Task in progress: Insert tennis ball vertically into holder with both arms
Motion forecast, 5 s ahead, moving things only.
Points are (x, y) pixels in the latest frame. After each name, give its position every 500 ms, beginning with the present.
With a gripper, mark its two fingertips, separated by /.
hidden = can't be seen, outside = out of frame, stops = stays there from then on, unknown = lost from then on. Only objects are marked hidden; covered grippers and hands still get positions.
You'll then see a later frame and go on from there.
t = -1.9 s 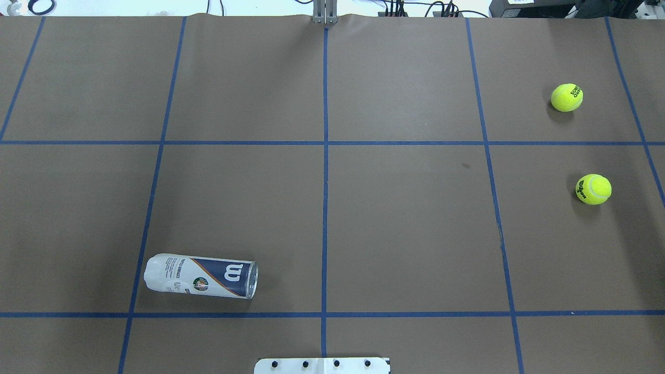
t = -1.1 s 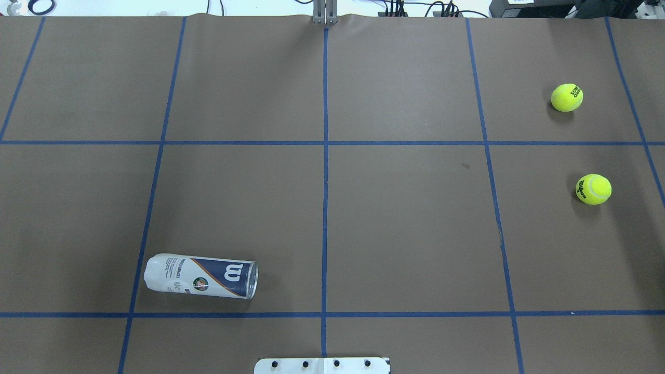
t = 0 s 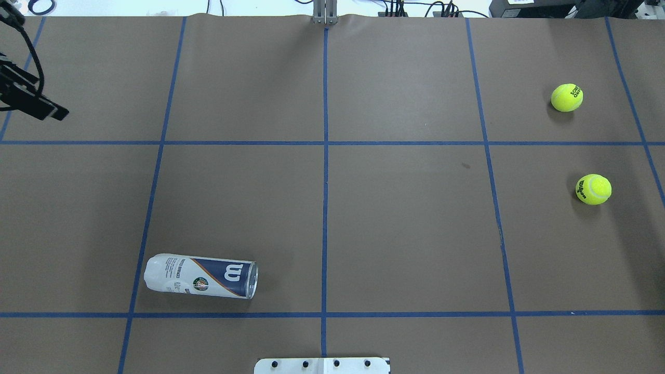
robot's left gripper: (36, 86)/(64, 116) (175, 143)/(187, 182) (234, 184)/(237, 228) (246, 213)/(246, 257) (251, 232)/(249, 276) (252, 241)/(250, 285) (248, 251)/(244, 295) (250, 258)/(246, 302) (250, 259)/(246, 302) (254, 260)/(251, 302) (256, 260)/(253, 302)

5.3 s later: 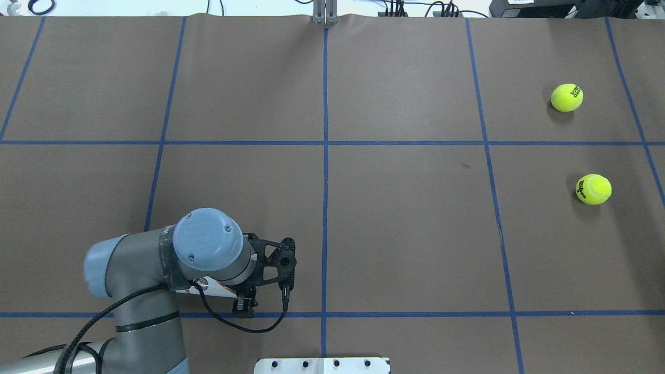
clear tennis ball can: (202, 276) (202, 276) (222, 267) (253, 252) (313, 218) (343, 184) (348, 163) (333, 153) (319, 142) (309, 138) (307, 139)
robot's left gripper: (256, 261)/(253, 302) (256, 263)/(254, 300) (263, 262)/(261, 296) (303, 235)/(306, 273) (349, 180)/(366, 218) (359, 133)/(388, 163) (347, 116)/(379, 140) (328, 111)/(360, 133) (308, 100)/(341, 118) (293, 101)/(325, 117) (290, 103)/(321, 118)

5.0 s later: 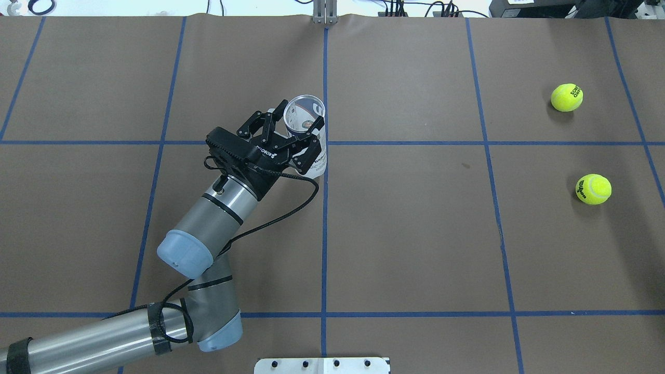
robot's left gripper: (290, 103)/(321, 118) (288, 104)/(319, 119) (286, 109)/(316, 124) (284, 111)/(314, 126) (284, 112)/(315, 126) (282, 112)/(315, 128) (279, 112)/(317, 131) (282, 107)/(320, 126) (269, 88)/(307, 112) (224, 110)/(254, 142) (212, 131)/(239, 162)

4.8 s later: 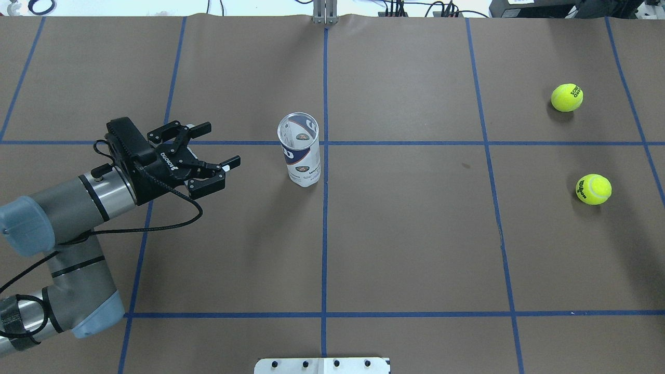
yellow tennis ball: (593, 189) (593, 189) (593, 189) (593, 189) (593, 189) (593, 189) (593, 189) (593, 189) (591, 189) (590, 179) (586, 146)
robot's left gripper: (213, 126)/(240, 157) (212, 136)/(239, 166) (214, 137)/(240, 167) (216, 137)/(242, 166) (219, 134)/(245, 164) (218, 133)/(244, 163) (216, 133)/(243, 162) (217, 133)/(243, 162) (217, 134)/(243, 163) (219, 134)/(245, 163) (223, 140)/(248, 169)
robot's right gripper: outside outside (622, 171)/(662, 172) (603, 187)/(642, 184) (595, 190)/(632, 185) (586, 194)/(622, 188) (581, 200)/(616, 193) (571, 192)/(606, 185) (571, 192)/(602, 186) (571, 183)/(596, 178) (567, 146)/(591, 143)

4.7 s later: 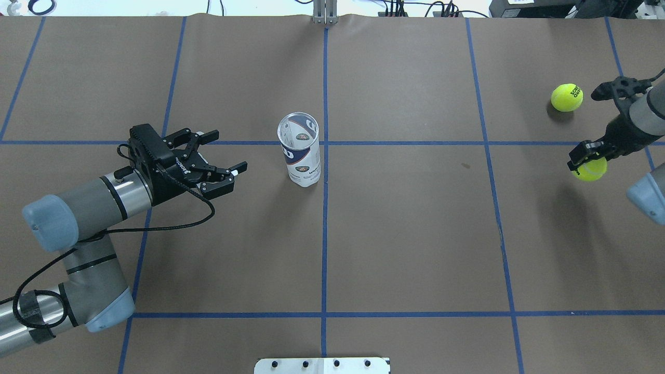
yellow tennis ball: (588, 165) (585, 131) (581, 113) (576, 95) stops
robot's left gripper: (220, 135)/(246, 164) (230, 147)/(254, 176) (257, 161)/(280, 189) (270, 165)/(293, 193) (283, 155)/(307, 183) (282, 151)/(306, 178) (279, 151)/(304, 177) (282, 153)/(307, 179) (286, 155)/(311, 181) (289, 151)/(315, 177) (290, 150)/(316, 176)
robot's right gripper: (570, 169)/(595, 165) (566, 132)/(590, 129) (559, 106)/(583, 104) (555, 96)/(579, 94) stops

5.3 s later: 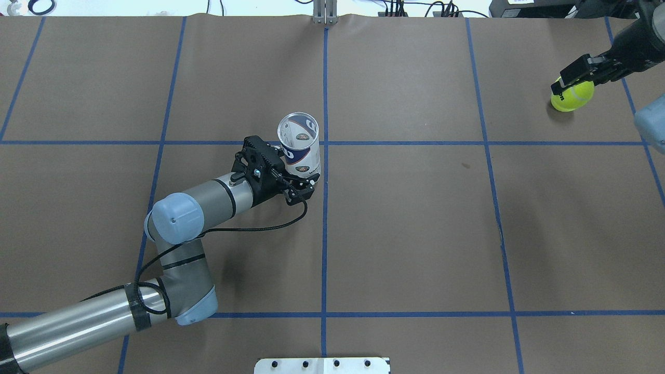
yellow tennis ball: (575, 90) (567, 84) (536, 75) (481, 79) (426, 83) (376, 85) (334, 93) (310, 107) (305, 115) stops
robot's right gripper: (553, 91)/(577, 89) (549, 88)/(573, 86) (514, 66)/(539, 69) (451, 68)/(479, 74) (403, 80)/(432, 87) (350, 76)/(381, 84) (313, 86)/(345, 94) (291, 100)/(323, 107) (286, 110)/(318, 116) stops

